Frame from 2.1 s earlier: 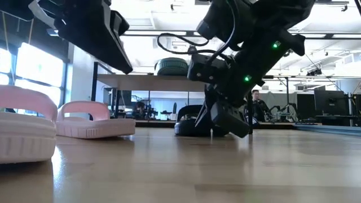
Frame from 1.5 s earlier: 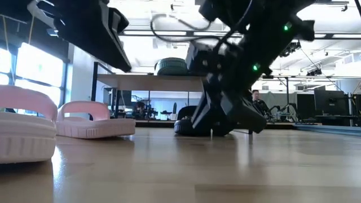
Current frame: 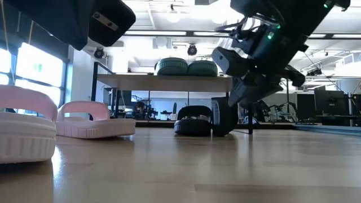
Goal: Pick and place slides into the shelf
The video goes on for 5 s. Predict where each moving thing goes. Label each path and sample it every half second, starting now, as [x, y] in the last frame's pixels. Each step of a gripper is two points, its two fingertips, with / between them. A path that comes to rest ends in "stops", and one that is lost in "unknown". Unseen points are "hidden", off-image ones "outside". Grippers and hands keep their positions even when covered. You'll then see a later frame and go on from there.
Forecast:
black slide sandal: [224, 116] [224, 116] [224, 116] [224, 116] [229, 115] [231, 112] [229, 112] [238, 115] [232, 115] [229, 121] [228, 122]
robot's left gripper: [80, 45]/[79, 45] [81, 44]/[80, 43] [82, 41]/[82, 41] [84, 38]/[84, 37] [85, 37]/[84, 36] [88, 33]/[87, 33] [88, 33]/[87, 33] [88, 32]/[88, 32] [88, 32]/[87, 32] [88, 33]/[87, 33] [86, 35]/[85, 35]
robot's right gripper: [230, 106]/[240, 107] [217, 106]/[226, 107] [214, 106]/[224, 107] [211, 106]/[221, 108] [217, 109]/[220, 109] [231, 114]/[231, 113] [240, 123]/[240, 123] [237, 106]/[237, 106] [227, 109]/[227, 109] [225, 109]/[231, 108] [240, 96]/[242, 94]

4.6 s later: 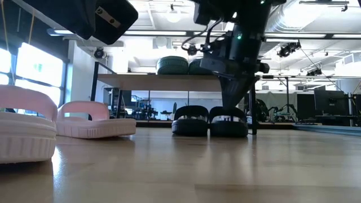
robot's left gripper: [87, 33]/[87, 33] [86, 35]/[85, 35] [81, 29]/[81, 28] [82, 28]/[81, 28] [83, 28]/[82, 28] [82, 29]/[82, 28] [92, 38]/[92, 37] stops
robot's right gripper: [225, 108]/[231, 107] [246, 93]/[248, 91] [272, 124]/[272, 124] [240, 136]/[240, 136] [230, 132]/[230, 132] [237, 133]/[237, 133] [239, 126]/[239, 126] [193, 114]/[193, 114] [191, 117]/[191, 117] [191, 115]/[191, 115] [190, 126]/[190, 126]

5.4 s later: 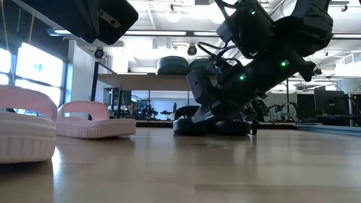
pink slide sandal: [95, 121] [95, 121] [95, 121] [95, 121] [95, 121] [98, 121] [103, 121] [104, 121] [104, 121] [99, 121] [98, 121]
robot's left gripper: [92, 37]/[92, 37] [92, 37]/[92, 37] [92, 37]/[92, 37] [79, 72]/[79, 72] [84, 79]/[84, 79] [73, 106]/[73, 106] [84, 102]/[84, 102] [85, 98]/[85, 98] [96, 101]/[101, 105] [89, 114]/[94, 121] [81, 94]/[85, 104]
robot's right gripper: [193, 121]/[193, 121] [194, 120]/[194, 120] [191, 118]/[191, 118] [168, 84]/[168, 84] [170, 88]/[170, 88] [170, 88]/[170, 88] [161, 65]/[161, 69] [120, 54]/[125, 60] [139, 84]/[142, 85] [146, 92]/[148, 92] [146, 93]/[149, 93]

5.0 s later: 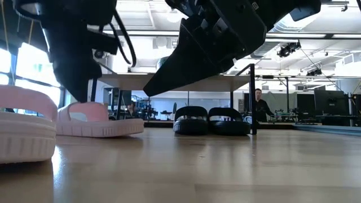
pink slide sandal: [98, 121] [96, 121] [90, 121] [81, 118] [73, 112] [70, 114] [71, 120] stops
pink slide sandal: [20, 125] [20, 125] [20, 125] [17, 126] [7, 129] [6, 128] [6, 128] [6, 128] [6, 128] [6, 128] [2, 125]
robot's left gripper: [81, 94]/[85, 104] [77, 105]/[80, 116] [68, 113]/[72, 123] [72, 119]/[72, 120] [86, 109]/[86, 109] [88, 106]/[87, 109] [88, 103]/[86, 110] [83, 60]/[80, 61] [20, 9]/outside outside outside
robot's right gripper: [146, 93]/[149, 93] [147, 93]/[149, 93] [147, 93]/[150, 93] [151, 98]/[154, 98] [164, 97]/[165, 95] [140, 15]/[134, 31] outside [141, 42]/[132, 39] [217, 120]/[198, 109] [232, 127]/[214, 113] [232, 127]/[214, 114]

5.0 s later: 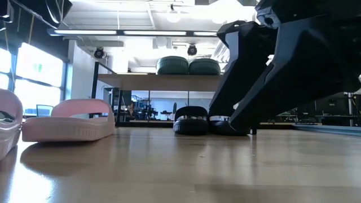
pink slide sandal: [2, 125] [2, 124] [2, 113] [14, 59] [63, 32] [124, 65] [142, 104] [138, 122] stops
robot's left gripper: outside outside outside outside outside [141, 46]/[141, 47] [133, 98]/[133, 98] [143, 101]/[143, 102] [138, 105]/[139, 110] [131, 104]/[132, 120] [135, 89]/[137, 107]
robot's right gripper: [232, 127]/[214, 114] [231, 127]/[213, 113] [230, 126]/[213, 113] [228, 125]/[212, 112] [244, 133]/[225, 120] [295, 140]/[268, 122] [335, 136]/[302, 115] [317, 124]/[291, 106] [317, 123]/[291, 106] [316, 122]/[290, 104] [314, 121]/[289, 103]

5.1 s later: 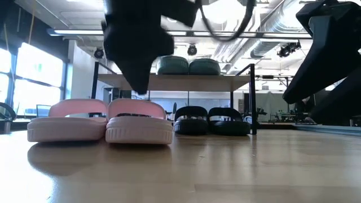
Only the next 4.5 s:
pink slide sandal: [69, 121] [69, 121] [69, 121] [69, 122] [70, 123] [73, 123] [76, 123] [79, 121] [82, 119] [77, 121]
robot's left gripper: [137, 81]/[140, 97] [96, 63]/[90, 69] [57, 102]/[51, 113] [59, 95]/[58, 107] [70, 108]/[70, 123] [80, 115]/[79, 118] [91, 106]/[91, 107] [101, 104]/[100, 105] [94, 103]/[93, 109] [94, 80]/[93, 92]
robot's right gripper: [314, 120]/[289, 103] [313, 120]/[288, 103] [308, 115]/[285, 99] [302, 111]/[280, 95] [297, 110]/[277, 95] [297, 110]/[277, 95] [295, 108]/[276, 93] [288, 103]/[272, 89] [289, 103]/[272, 90] [284, 102]/[268, 89]

